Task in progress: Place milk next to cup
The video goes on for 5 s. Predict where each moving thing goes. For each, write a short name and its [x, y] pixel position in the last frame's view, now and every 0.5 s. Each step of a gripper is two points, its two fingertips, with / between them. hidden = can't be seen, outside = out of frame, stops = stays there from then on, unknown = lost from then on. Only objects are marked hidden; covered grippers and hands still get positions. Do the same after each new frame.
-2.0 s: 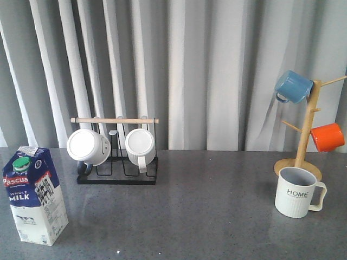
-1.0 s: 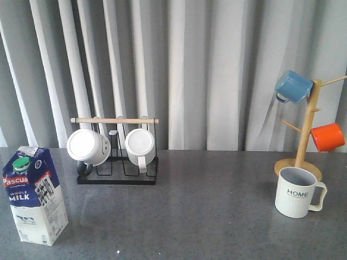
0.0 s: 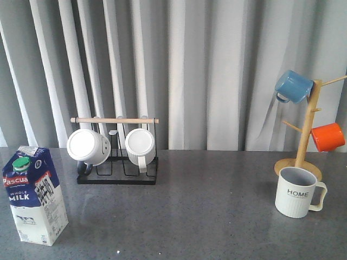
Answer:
white HOME mug: [299, 192] [299, 192] [299, 192] [299, 192] [299, 192] [299, 192] [299, 192] [299, 192] [299, 192] [265, 189] [223, 185]
robot's left gripper: outside outside outside/[2, 166] stops
robot's right gripper: outside outside [328, 197]/outside [328, 188]/outside outside [339, 218]/outside [329, 204]/outside [326, 206]/outside [322, 203]/outside [320, 194]/[331, 195] [270, 171]/[271, 171]

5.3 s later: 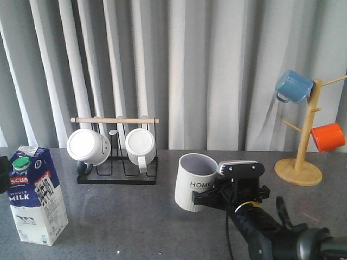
white HOME mug: [197, 183] [189, 203] [188, 211] stops
blue and white milk carton: [35, 196] [35, 196] [35, 196] [35, 196] [35, 196] [35, 196] [35, 196] [35, 195] [35, 195] [35, 194] [35, 176]
robot's left gripper: outside/[3, 166] outside/[3, 166] outside/[3, 166] outside/[3, 166] outside/[3, 166] outside/[3, 166] outside/[3, 166] outside/[6, 134] [3, 160]/[38, 155] [22, 176]/[44, 174] [18, 160]/[35, 159]
robot's right gripper: [219, 177]/[219, 177] [210, 199]/[211, 198] [211, 215]/[223, 212] [219, 195]/[236, 189] [311, 150]/[325, 147] [335, 148]/[335, 148] stops

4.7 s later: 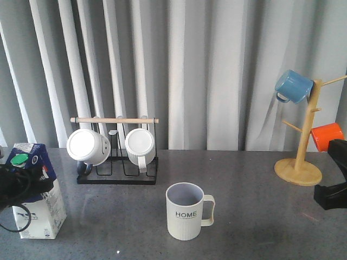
blue and white milk carton: [35, 191] [35, 166] [59, 158] [121, 176] [136, 185] [142, 192] [144, 193] stops
robot's left gripper: [25, 174]/[41, 172] [9, 146]/[26, 145] [40, 146]/[58, 143] [116, 159]/[133, 158] [131, 168]/[147, 167] [136, 176]/[152, 174] [140, 174]/[155, 174] [137, 175]/[157, 174] [129, 143]/[156, 142] [113, 71]/[113, 71] [188, 95]/[188, 95]

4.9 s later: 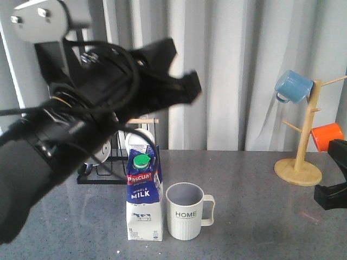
robot's left gripper: [165, 46]/[165, 46] [75, 225]/[75, 225] outside outside outside stops
robot's right gripper: [335, 148]/[335, 148] [335, 148]/[335, 148] [335, 148]/[335, 148] [334, 149]/[334, 149] [334, 149]/[334, 149] [334, 149]/[334, 149] outside outside outside outside outside

